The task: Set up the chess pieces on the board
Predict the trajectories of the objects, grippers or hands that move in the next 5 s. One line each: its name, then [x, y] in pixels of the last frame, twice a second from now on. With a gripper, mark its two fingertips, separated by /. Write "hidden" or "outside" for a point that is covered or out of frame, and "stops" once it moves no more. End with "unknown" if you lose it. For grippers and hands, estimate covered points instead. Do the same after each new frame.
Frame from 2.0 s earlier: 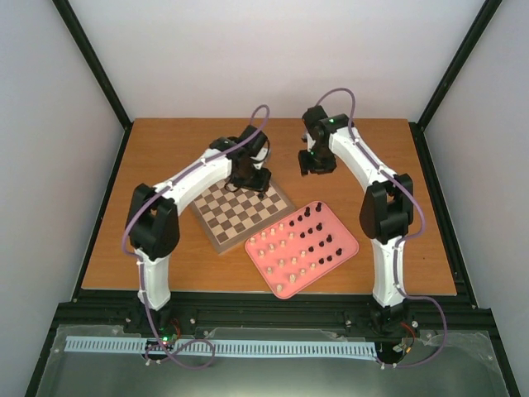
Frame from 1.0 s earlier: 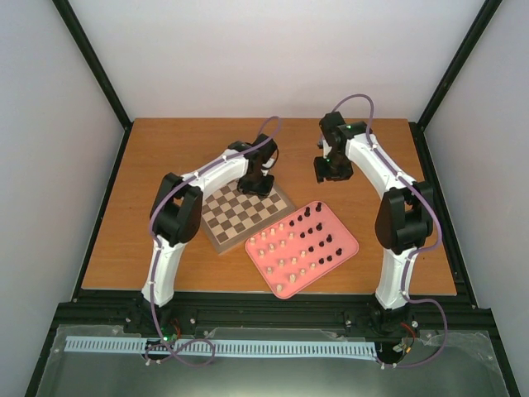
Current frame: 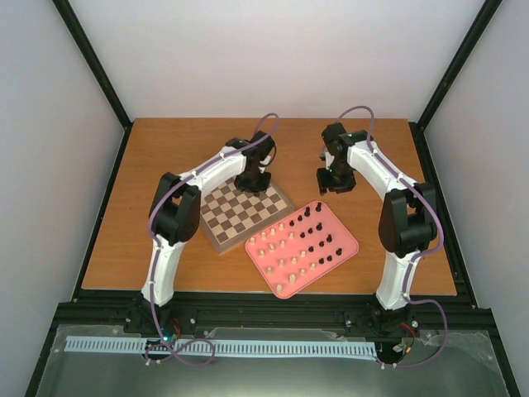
black chess bishop: [257, 193] [238, 176] [231, 168] stops
robot's left gripper: [255, 191]/[257, 192] [224, 171]/[226, 171] [230, 168]/[232, 168] [231, 164]/[233, 164] [231, 165]/[233, 165] [230, 166]/[232, 166] [228, 167]/[234, 168] [225, 167]/[236, 168] [221, 155]/[234, 156] [215, 156]/[229, 158] [213, 159]/[227, 160]
robot's right gripper: [321, 194]/[336, 193] [320, 192]/[335, 191] [320, 188]/[335, 187] [321, 190]/[335, 189] [320, 191]/[335, 190] [320, 191]/[335, 190] [320, 191]/[335, 190] [319, 198]/[334, 197] [315, 206]/[329, 205] [314, 207]/[323, 206] [319, 206]/[320, 206]

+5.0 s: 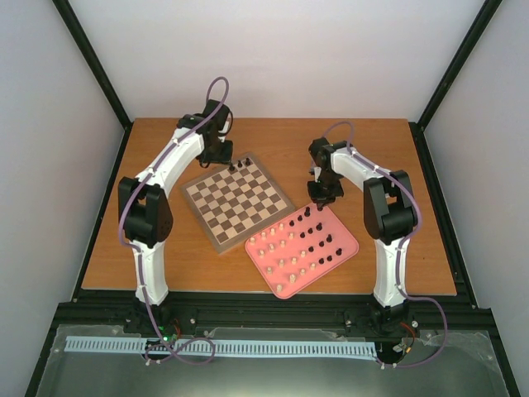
black chess piece: [320, 206] [289, 169] [263, 185] [251, 194] stops
robot's left gripper: [213, 159]/[227, 161] [207, 160]/[222, 161] [199, 178]/[215, 180] [199, 179]/[214, 181] [199, 179]/[214, 181] [212, 177]/[232, 180] [243, 189]/[258, 193] [247, 192]/[257, 194] [250, 196]/[257, 197] stops
robot's right gripper: [319, 206]/[321, 206] [288, 169]/[290, 168] [255, 190]/[256, 190] [249, 196]/[253, 195] [245, 196]/[258, 193] [273, 163]/[289, 161] [311, 179]/[327, 178] stops

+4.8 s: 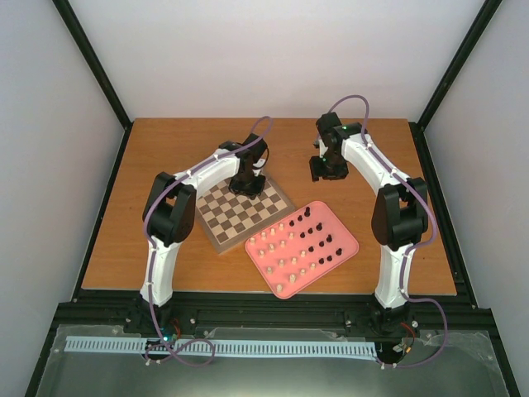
black chess piece: [252, 195] [245, 186] [219, 168] [222, 167] stops
robot's left gripper: [253, 196]/[255, 197] [243, 185]/[245, 186] [218, 168]/[221, 168] [222, 168]/[225, 169] [224, 170]/[226, 170] [224, 170]/[227, 170] [224, 171]/[227, 172] [220, 172]/[230, 172] [214, 165]/[233, 166] [205, 157]/[231, 157] [202, 161]/[229, 162]
robot's right gripper: [313, 180]/[329, 179] [313, 182]/[329, 181] [313, 183]/[329, 182] [312, 185]/[328, 184] [311, 185]/[327, 184] [311, 185]/[327, 184] [311, 185]/[326, 184] [311, 186]/[326, 184] [305, 203]/[323, 201] [302, 209]/[316, 207] [303, 213]/[313, 211]

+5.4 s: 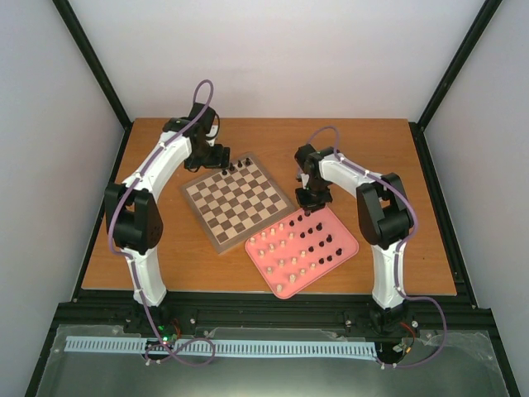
tall black chess piece: [307, 212] [292, 188] [278, 183] [263, 191] [251, 197] [251, 197] [251, 197] [251, 197] [251, 197] [251, 197] [243, 190]
robot's left gripper: [201, 165]/[227, 166] [196, 163]/[224, 164] [184, 171]/[213, 172] [182, 177]/[212, 179] [183, 178]/[213, 179] [197, 175]/[223, 178] [235, 188]/[256, 194] [243, 196]/[258, 200] [249, 193]/[257, 196] [250, 194]/[256, 196] [246, 191]/[249, 192]
robot's right gripper: [307, 213]/[310, 212] [306, 203]/[308, 202] [258, 182]/[260, 181] [250, 198]/[253, 197] [245, 200]/[259, 195] [265, 184]/[283, 178] [312, 204]/[330, 201] [318, 201]/[336, 198] stops

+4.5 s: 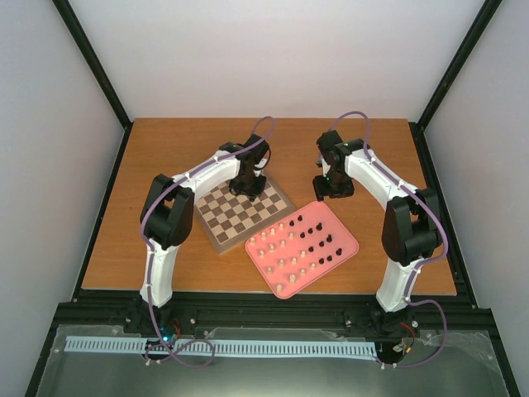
tall black chess piece: [251, 197] [244, 190] [219, 180] [212, 175] [215, 174] [216, 175] [216, 175] [216, 175] [216, 175] hidden [216, 175]
robot's left gripper: [250, 194]/[256, 196] [248, 192]/[250, 193] [207, 170]/[209, 171] [211, 173]/[214, 174] [214, 170]/[216, 170] [215, 172]/[218, 172] [214, 172]/[219, 172] [207, 168]/[223, 169] [212, 154]/[236, 157] [283, 191]/[301, 203] [310, 211]/[322, 222]
robot's right gripper: [319, 200]/[337, 197] [319, 200]/[337, 197] [318, 200]/[336, 198] [318, 201]/[336, 199] [318, 202]/[336, 199] [318, 202]/[336, 199] [318, 203]/[335, 200] [315, 203]/[336, 200] [313, 202]/[342, 197] [335, 202]/[364, 204] [353, 202]/[381, 210]

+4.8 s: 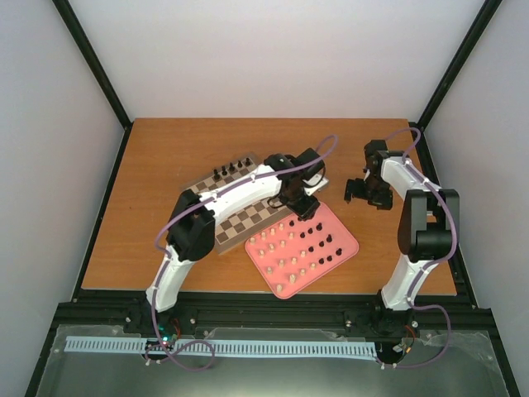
black chess piece: [319, 227] [319, 227] hidden hidden hidden hidden hidden hidden [210, 177] stops
robot's left gripper: [300, 208]/[313, 218] [320, 219]/[330, 229] [317, 225]/[326, 234] [320, 223]/[327, 229] [319, 225]/[324, 230] [319, 221]/[320, 223] [283, 167]/[285, 168] [205, 172]/[207, 172] [209, 176]/[211, 176] stops
robot's right gripper: [348, 202]/[377, 208] [360, 201]/[388, 211] [358, 202]/[386, 212] [357, 201]/[384, 212] [357, 201]/[384, 212] [356, 201]/[384, 212] [356, 201]/[383, 212] stops

